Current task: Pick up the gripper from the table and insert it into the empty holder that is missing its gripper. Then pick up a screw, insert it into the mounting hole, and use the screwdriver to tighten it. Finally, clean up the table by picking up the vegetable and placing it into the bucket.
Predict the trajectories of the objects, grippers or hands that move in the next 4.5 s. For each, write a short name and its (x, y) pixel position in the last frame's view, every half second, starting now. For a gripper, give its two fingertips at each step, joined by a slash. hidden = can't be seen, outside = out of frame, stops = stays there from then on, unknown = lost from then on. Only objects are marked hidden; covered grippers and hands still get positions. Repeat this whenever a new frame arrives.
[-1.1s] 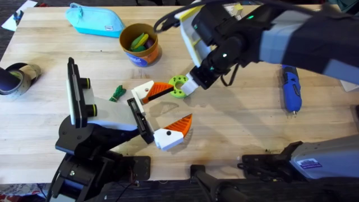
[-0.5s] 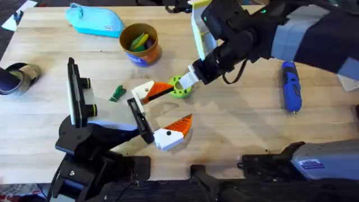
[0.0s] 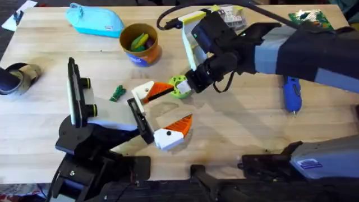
robot's right gripper: (182, 89)/(188, 86) (182, 93)/(186, 90) (185, 93)/(188, 90) (185, 91)/(186, 89) (185, 90)/(185, 90) (190, 68)/(190, 68) (152, 62)/(152, 62) (145, 84)/(145, 84) stops

